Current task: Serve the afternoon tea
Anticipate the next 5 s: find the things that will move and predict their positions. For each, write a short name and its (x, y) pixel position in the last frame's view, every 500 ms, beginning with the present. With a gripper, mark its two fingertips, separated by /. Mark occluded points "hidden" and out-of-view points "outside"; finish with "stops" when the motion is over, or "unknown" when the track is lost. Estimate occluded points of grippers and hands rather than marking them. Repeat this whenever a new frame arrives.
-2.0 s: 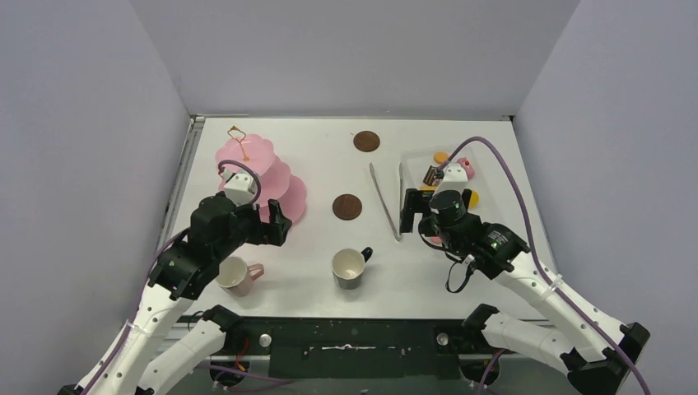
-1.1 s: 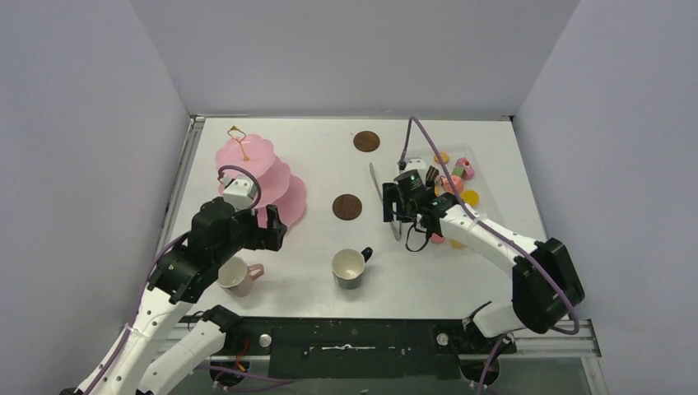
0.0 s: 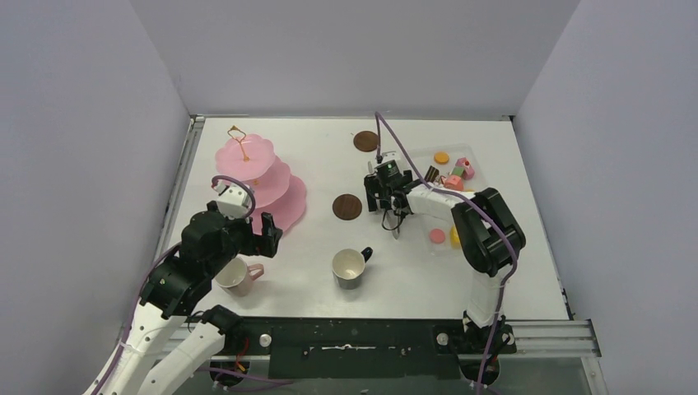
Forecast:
metal tongs: (387, 199) (385, 196) (393, 200) (406, 189) (420, 183) (434, 177) (435, 175) (434, 177) (425, 175) (373, 178) (330, 157)
chocolate cake slice: (432, 175) (432, 175) (432, 175) (432, 175) hidden hidden hidden hidden hidden (351, 162) (300, 136)
robot's left gripper: (249, 222)/(282, 230) (248, 222)/(281, 229) (247, 223)/(280, 231) (248, 224)/(281, 232) (247, 224)/(280, 232) (246, 224)/(279, 232) (246, 224)/(279, 232) (244, 224)/(277, 231) (229, 221)/(265, 227) (207, 222)/(245, 225) (216, 232)/(252, 235)
robot's right gripper: (374, 204)/(399, 199) (373, 198)/(395, 195) (383, 203)/(399, 200) (388, 191)/(406, 189) (405, 185)/(423, 183) (424, 184)/(442, 183) (425, 181)/(441, 181) (428, 186)/(437, 186) (422, 179)/(430, 178) (367, 182)/(374, 181) (323, 153)/(329, 152)

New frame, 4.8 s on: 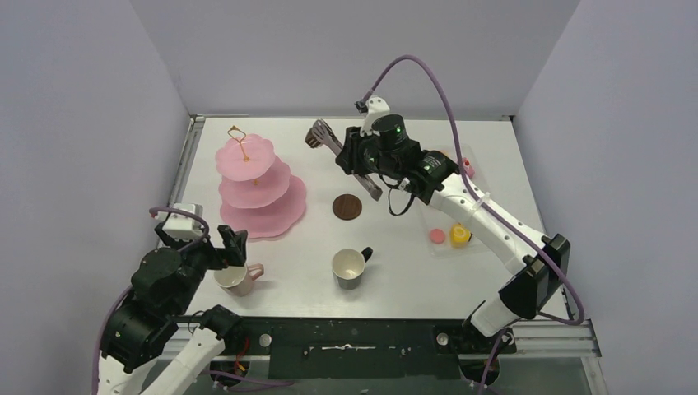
metal tongs: (344, 158) (307, 154) (287, 154) (282, 159) (281, 160) (285, 159) (324, 162) (382, 167) (418, 179) (441, 192) (444, 202)
chocolate cake slice: (314, 137) (275, 134) (254, 138) stops
robot's right gripper: (337, 160)/(344, 158) (297, 156)/(303, 154) (278, 154)/(285, 152) (272, 166)/(282, 163) (271, 166)/(284, 162) (274, 163)/(288, 159) (300, 172)/(315, 168) (371, 169)/(388, 166) (419, 196)/(436, 195) (429, 212)/(445, 212) (430, 218)/(445, 218)

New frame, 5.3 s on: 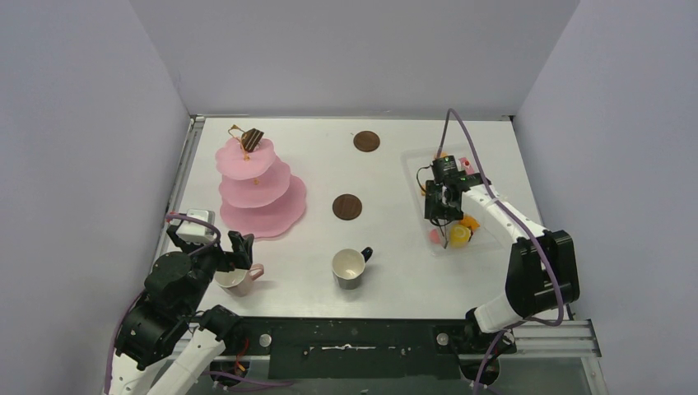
metal tongs: (445, 207) (447, 203) (430, 194) (372, 186) (309, 175) (286, 176) (288, 173) (322, 178) (382, 193) (425, 212) (443, 220)
round orange cookie: hidden hidden hidden (353, 160) (283, 152) (260, 158) (252, 160) stops
robot's right gripper: (431, 218)/(443, 219) (436, 213)/(447, 214) (420, 200)/(432, 200) (357, 186)/(369, 182) (295, 180)/(307, 175) (277, 183)/(289, 176) (276, 180)/(291, 171) (303, 186)/(317, 177) (374, 196)/(390, 192) (412, 221)/(425, 220) (435, 237)/(447, 238)

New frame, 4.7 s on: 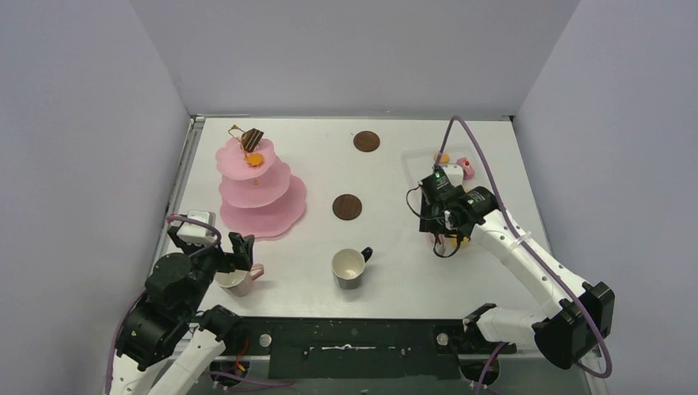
metal tongs: (438, 216) (446, 224) (450, 228) (450, 234) (447, 241) (447, 231) (448, 216) (415, 196) (340, 186) (277, 190) (266, 191)
pink macaron: (436, 236) hidden hidden hidden hidden hidden hidden (375, 167) (321, 164) (253, 166) (242, 166)
robot's left gripper: (218, 231)/(253, 235) (218, 231)/(254, 235) (218, 230)/(254, 235) (218, 230)/(254, 235) (219, 231)/(254, 235) (219, 230)/(255, 235) (220, 230)/(255, 235) (213, 231)/(248, 234) (196, 237)/(233, 237) (180, 244)/(217, 242) (180, 244)/(217, 242)
robot's right gripper: (426, 227)/(439, 228) (434, 242)/(447, 244) (433, 243)/(447, 246) (434, 250)/(449, 253) (433, 251)/(447, 254) (435, 247)/(448, 249) (436, 228)/(448, 230) (410, 200)/(423, 200) (328, 189)/(341, 186) (260, 195)/(272, 188) (254, 194)/(267, 185)

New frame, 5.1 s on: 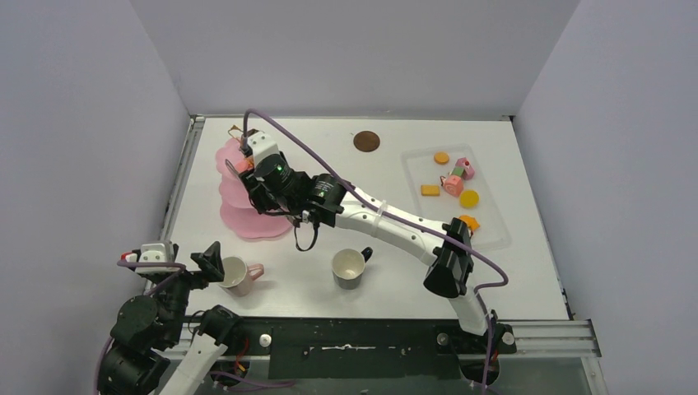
metal tongs: (265, 191) (276, 190) (358, 186) (429, 202) (452, 231) (462, 242) (465, 235) (467, 232) (464, 229) (429, 215) (354, 195)
yellow roll cake: hidden hidden (459, 236) (459, 236) hidden hidden hidden (458, 232) (454, 219) (411, 188) (325, 162)
robot's left gripper: (180, 244)/(217, 242) (184, 243)/(220, 242) (209, 234)/(244, 239) (219, 234)/(253, 240) (220, 234)/(254, 241) (220, 234)/(254, 241) (220, 234)/(253, 241) (219, 234)/(253, 241) (219, 234)/(253, 241) (205, 235)/(240, 239) (188, 239)/(225, 238)
robot's right gripper: (253, 195)/(268, 185) (265, 195)/(280, 185) (346, 189)/(362, 183) (424, 214)/(440, 214) (450, 241)/(466, 244) (451, 249)/(467, 253) (452, 249)/(470, 254) (453, 250)/(467, 254) (456, 238)/(467, 241) (428, 215)/(439, 216) (330, 198)/(342, 193)

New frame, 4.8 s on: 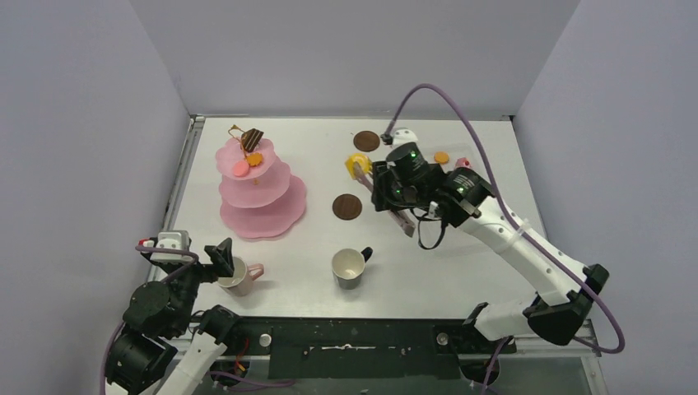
metal tongs: (384, 199) (302, 188) (260, 185) (260, 185) (289, 189) (359, 187) (421, 191) (438, 193) (437, 194) (432, 187) (434, 186)
yellow roll cake: (358, 166) (269, 154) (226, 154) (223, 147) stops
robot's left gripper: (193, 238)/(230, 238) (183, 241)/(219, 239) (182, 242)/(218, 239) (183, 242)/(219, 239) (189, 239)/(225, 237) (217, 231)/(251, 235) (228, 228)/(261, 236) stops
robot's right gripper: (373, 199)/(384, 197) (278, 191)/(290, 184) (248, 189)/(261, 181) (248, 189)/(261, 180) (270, 201)/(283, 192) (344, 189)/(359, 183) (418, 196)/(433, 196) (424, 207)/(438, 209) (420, 206)/(433, 210) (416, 197)/(428, 200) (419, 198)/(429, 200)

